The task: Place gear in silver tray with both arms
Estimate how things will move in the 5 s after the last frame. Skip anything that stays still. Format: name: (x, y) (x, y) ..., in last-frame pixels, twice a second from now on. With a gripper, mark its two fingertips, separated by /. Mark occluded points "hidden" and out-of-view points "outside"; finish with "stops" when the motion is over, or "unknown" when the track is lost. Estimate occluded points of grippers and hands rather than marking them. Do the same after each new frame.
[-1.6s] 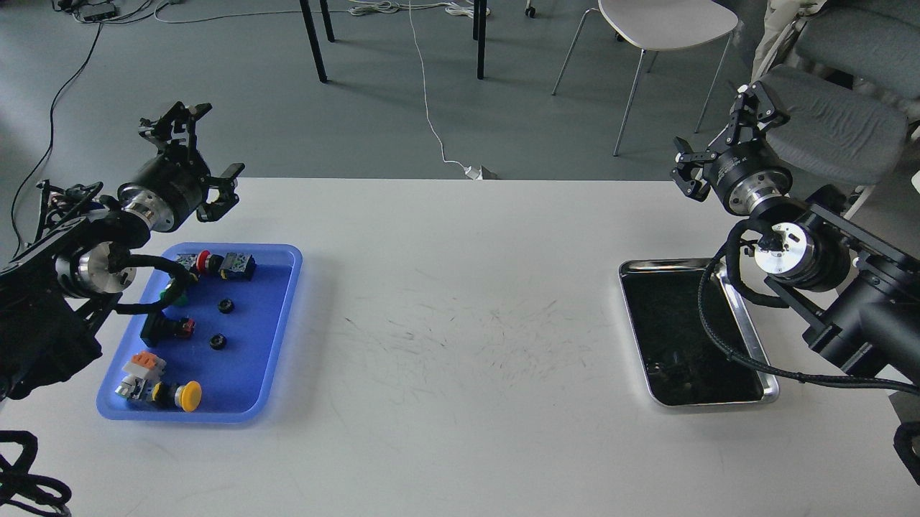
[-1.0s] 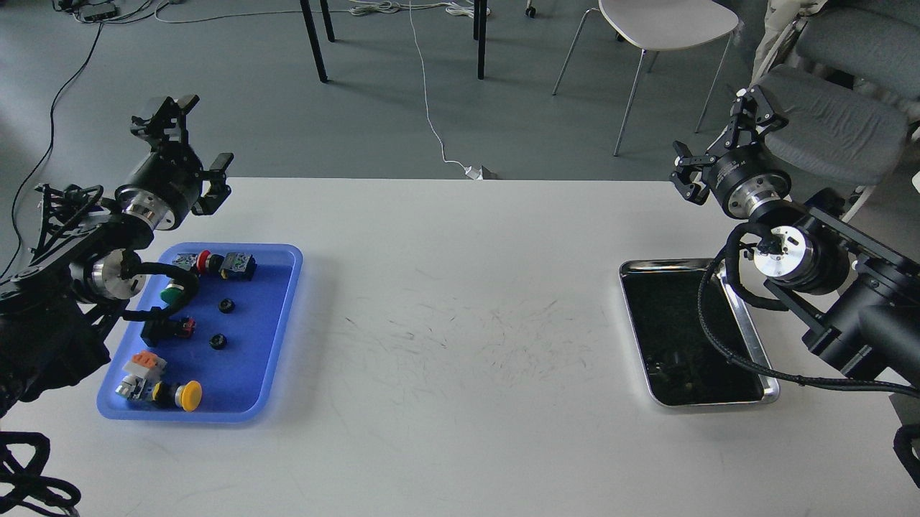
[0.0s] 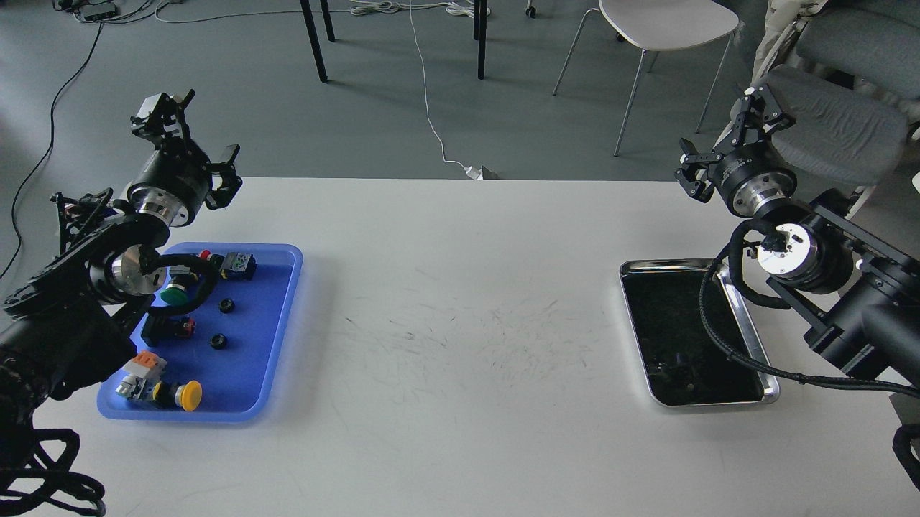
robot's left gripper: (186, 97)/(230, 146) (204, 106)/(241, 157) (208, 103)/(226, 158) (174, 112)/(177, 164) (183, 107)/(174, 150) (213, 127)/(184, 151) (241, 184)/(210, 199) (261, 271)/(221, 254) (273, 309)/(239, 275) (261, 314)/(231, 279) (250, 315)/(223, 280)
robot's right gripper: (735, 86)/(686, 136) (735, 88)/(686, 138) (735, 91)/(686, 141) (734, 95)/(685, 144) (733, 98)/(685, 147) (730, 102)/(684, 151) (730, 103)/(683, 152) (736, 102)/(689, 152) (757, 88)/(704, 137) (763, 80)/(708, 129) (762, 80)/(708, 129)

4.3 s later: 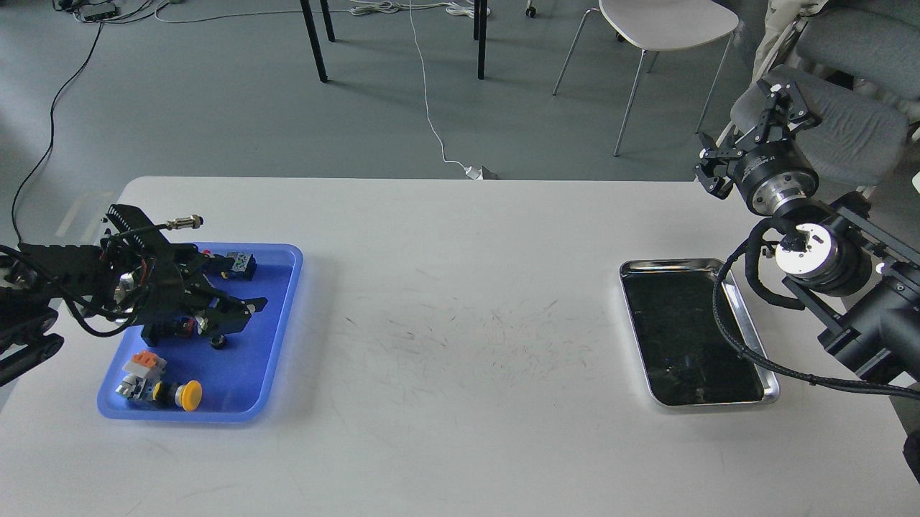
small black gear: hidden hidden (226, 306) (226, 306) (227, 307) (230, 308) (236, 301) (249, 274) (297, 241) (406, 243) (499, 271)
robot's left gripper: (264, 304)/(233, 269) (255, 318)/(228, 284) (235, 318)/(212, 286) (228, 317)/(209, 289) (231, 315)/(216, 294) (236, 312)/(226, 298) (236, 314)/(233, 309) (246, 271)/(244, 268) (301, 229)/(298, 228) (423, 235)/(420, 234) (508, 268)/(505, 266)
robot's right gripper: (761, 82)/(707, 131) (763, 80)/(708, 129) (761, 79)/(706, 128) (759, 81)/(705, 130) (756, 84)/(703, 133) (753, 86)/(701, 135) (748, 91)/(697, 140) (750, 92)/(699, 141) (750, 92)/(700, 141) (745, 96)/(696, 145) (755, 82)/(705, 133)

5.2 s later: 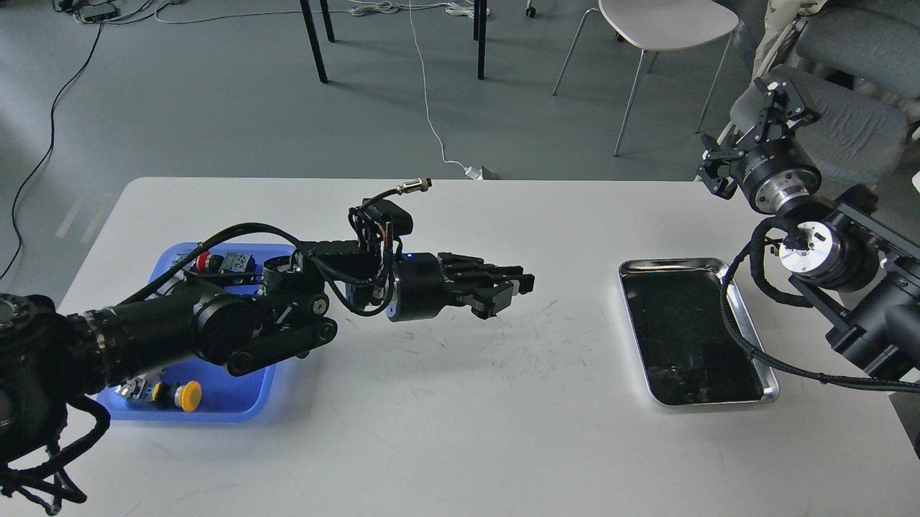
small black gear: (526, 283) (557, 316) (553, 318) (550, 323) (545, 333) (547, 330) stops
robot's left gripper: (530, 285)/(527, 282) (563, 314)/(560, 312) (552, 316)/(548, 313) (552, 320)/(547, 318) (547, 331)/(541, 328) (551, 333)/(536, 326) (557, 317)/(531, 308) (553, 231)/(518, 234) (493, 141)/(465, 167) (401, 89)/(398, 137) (330, 54)/(347, 111)
robot's right gripper: (762, 80)/(711, 131) (766, 74)/(715, 126) (766, 76)/(716, 128) (769, 77)/(718, 129) (768, 80)/(718, 132) (771, 80)/(721, 131) (759, 81)/(712, 134) (730, 72)/(705, 133) (710, 83)/(702, 140) (682, 126)/(696, 173) (644, 173)/(676, 202)

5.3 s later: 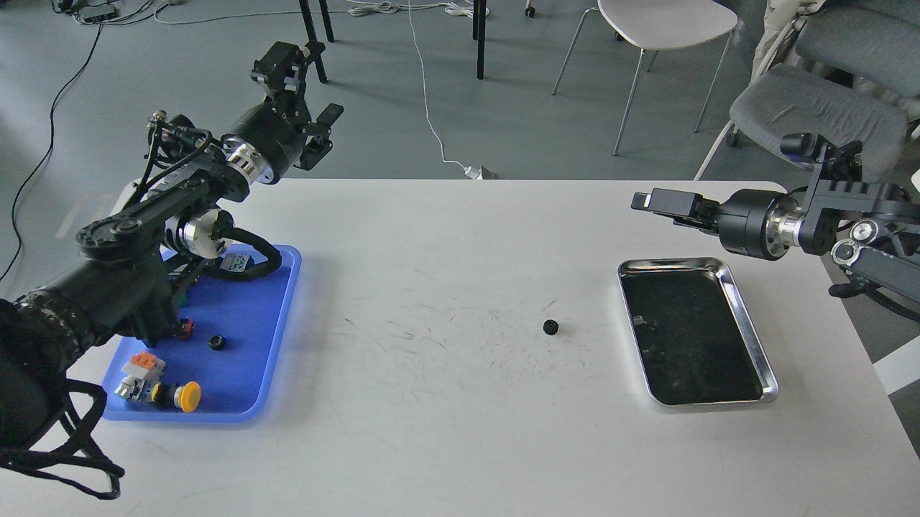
robot's left gripper: (309, 52)/(330, 109) (245, 65)/(286, 119) (241, 102)/(282, 153) (230, 104)/(272, 154) (217, 93)/(263, 142) stops
robot's right gripper: (632, 206)/(671, 219) (605, 240)/(644, 225) (593, 294)/(625, 261) (577, 319)/(603, 282) (558, 336)/(578, 302) (561, 339)/(577, 310) (546, 343)/(561, 316) (552, 346)/(562, 326) (546, 342)/(556, 323) (540, 336)/(548, 320) (552, 333)/(553, 330)

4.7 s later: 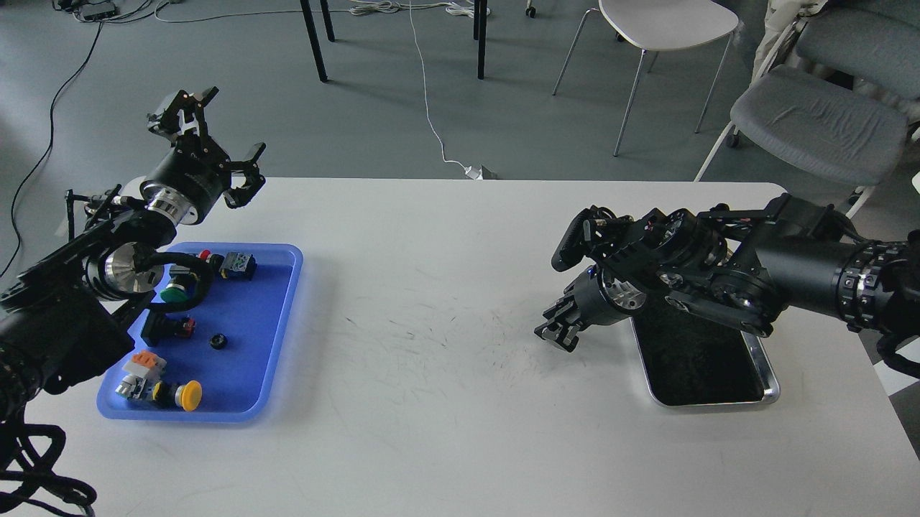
small black gear: (543, 330) (548, 329) (602, 289) (676, 282) (694, 287) (681, 295) stops
robot's left gripper: (210, 96)/(257, 145) (212, 96)/(258, 145) (218, 100)/(262, 149) (224, 104)/(267, 153) (221, 108)/(265, 156) (217, 107)/(261, 155) (218, 107)/(262, 156) (223, 112)/(264, 161) (185, 100)/(221, 154) (148, 105)/(176, 160) (192, 152)/(196, 202)
robot's right gripper: (543, 334)/(549, 323) (554, 330)/(555, 330) (603, 287)/(603, 287) (686, 284)/(687, 284) (688, 285)/(688, 285) (676, 293)/(677, 292) (667, 306)/(685, 287) (638, 279)/(668, 254) (625, 152)/(661, 162) (707, 35)/(715, 80) (809, 26)/(781, 82)

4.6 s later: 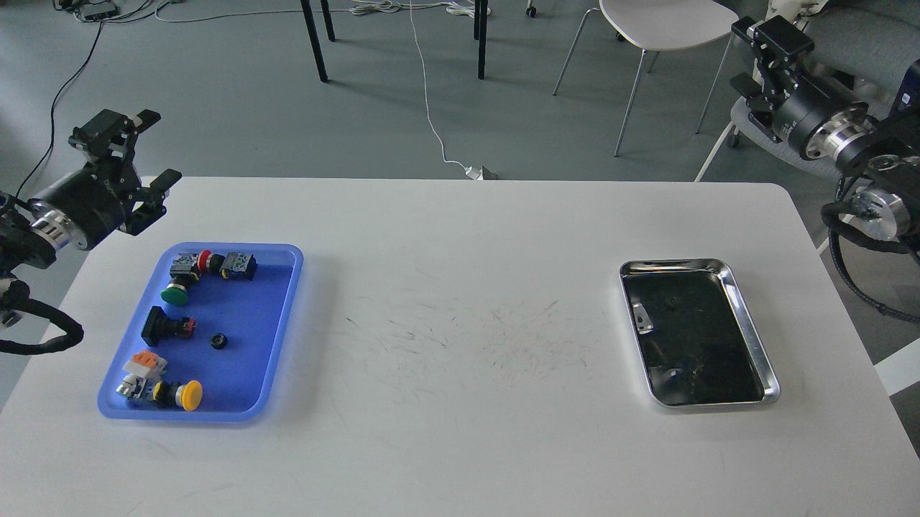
robot's left gripper: (148, 119)/(171, 173) (209, 164)/(205, 211) (198, 205)/(171, 233) (194, 263)/(155, 270) (210, 241)/(169, 243) (232, 297)/(191, 278) (261, 346)/(227, 313) (251, 342)/(220, 313) (233, 352)/(203, 327) (238, 352)/(212, 330) (233, 353)/(215, 336)
robot's right gripper: (747, 22)/(741, 75) (819, 38)/(787, 94) (825, 48)/(793, 103) (827, 50)/(795, 105) (826, 55)/(795, 110) (822, 56)/(791, 110) (830, 64)/(798, 118) (836, 65)/(803, 118) (834, 68)/(802, 121) (832, 73)/(800, 126) (829, 77)/(798, 130)

